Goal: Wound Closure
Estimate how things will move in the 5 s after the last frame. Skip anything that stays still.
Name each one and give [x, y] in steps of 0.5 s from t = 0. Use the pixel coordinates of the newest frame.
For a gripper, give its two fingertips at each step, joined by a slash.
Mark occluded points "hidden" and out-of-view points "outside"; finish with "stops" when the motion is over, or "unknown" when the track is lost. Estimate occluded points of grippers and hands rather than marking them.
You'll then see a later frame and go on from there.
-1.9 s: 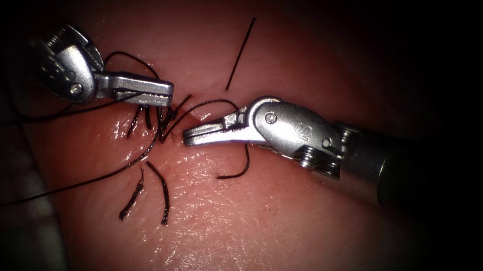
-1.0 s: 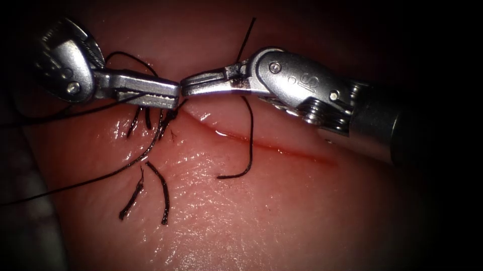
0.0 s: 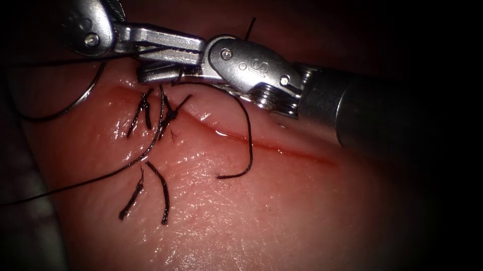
black suture thread: [168, 87] [178, 92] [181, 113] [184, 98] [187, 92] [186, 99] [182, 111] [178, 118] [180, 104] [182, 92] [185, 88]
left gripper: [205, 45]/[202, 60] [200, 21]/[198, 34] [193, 50]/[191, 61] [194, 75]/[190, 87] [191, 87]/[187, 98] [192, 95]/[189, 107] [198, 109]/[196, 121] [205, 114]/[202, 126] [212, 83]/[210, 96] [218, 59]/[216, 71] [219, 58]/[217, 70]
right gripper: [138, 70]/[140, 79] [128, 92]/[131, 102] [147, 73]/[165, 132] [149, 55]/[163, 118] [150, 40]/[149, 104] [158, 35]/[151, 96] [171, 35]/[168, 91] [179, 40]/[180, 92] [170, 62]/[175, 118] [166, 86]/[176, 143] [176, 101]/[190, 159]

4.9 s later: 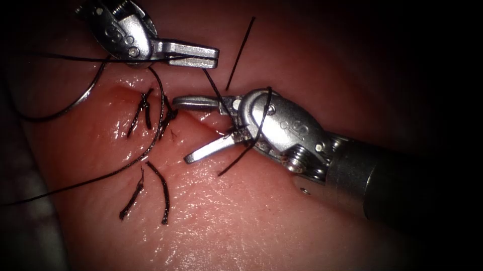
black suture thread: [186, 86] [181, 96] [180, 114] [180, 132] [180, 150] [177, 148] [174, 143] [175, 138] [178, 131] [177, 124] [176, 117]
left gripper: [219, 53]/[217, 65] [221, 78]/[219, 89] [215, 108]/[213, 120] [221, 127]/[218, 138] [226, 145]/[224, 156] [218, 139]/[215, 150] [211, 129]/[209, 140] [217, 119]/[214, 130] [228, 108]/[225, 119] [235, 100]/[232, 111] [242, 93]/[239, 103]
right gripper: [174, 102]/[186, 160] [186, 100]/[202, 158] [197, 76]/[204, 130] [202, 72]/[199, 123] [207, 69]/[194, 116] [210, 66]/[193, 110] [217, 66]/[194, 106] [231, 65]/[201, 101] [239, 59]/[206, 88] [238, 46]/[204, 72] [236, 34]/[203, 56]

